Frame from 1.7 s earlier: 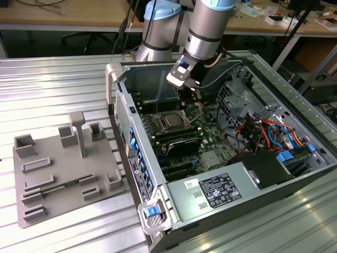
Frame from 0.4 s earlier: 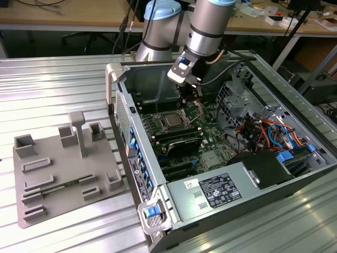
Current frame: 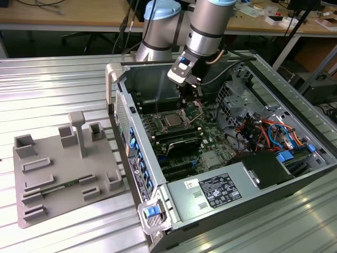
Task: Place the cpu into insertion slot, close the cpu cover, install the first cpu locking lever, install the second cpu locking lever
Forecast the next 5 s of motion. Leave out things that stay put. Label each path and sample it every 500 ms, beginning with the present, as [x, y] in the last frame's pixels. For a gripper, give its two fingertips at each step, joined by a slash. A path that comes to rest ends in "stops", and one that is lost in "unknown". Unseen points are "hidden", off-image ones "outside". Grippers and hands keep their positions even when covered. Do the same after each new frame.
metal CPU socket cover: [192, 112] [192, 112] [192, 112] [192, 112] [191, 112] [191, 112] [190, 111] [189, 111] [187, 113] [182, 115] [178, 117]
gripper: [183, 104]/[183, 104] [185, 101]/[185, 101] [191, 100]/[191, 100] [199, 99]/[199, 99] [207, 97]/[207, 97] [208, 99]/[208, 99] [206, 101]/[206, 100] [201, 102]/[201, 102] [195, 103]/[195, 103] [192, 104]/[192, 104] [189, 105]/[188, 105]

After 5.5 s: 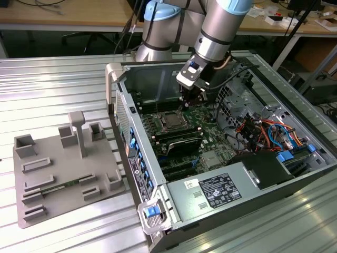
gripper: [185, 108]/[184, 108] [181, 110]/[180, 110] [177, 113]/[177, 113] [174, 116]/[174, 116] [172, 119]/[172, 119] [172, 120]/[172, 120] [173, 118]/[173, 118] [177, 113]/[177, 113] [178, 110]/[178, 110] [180, 110]/[180, 110] [183, 109]/[183, 109]

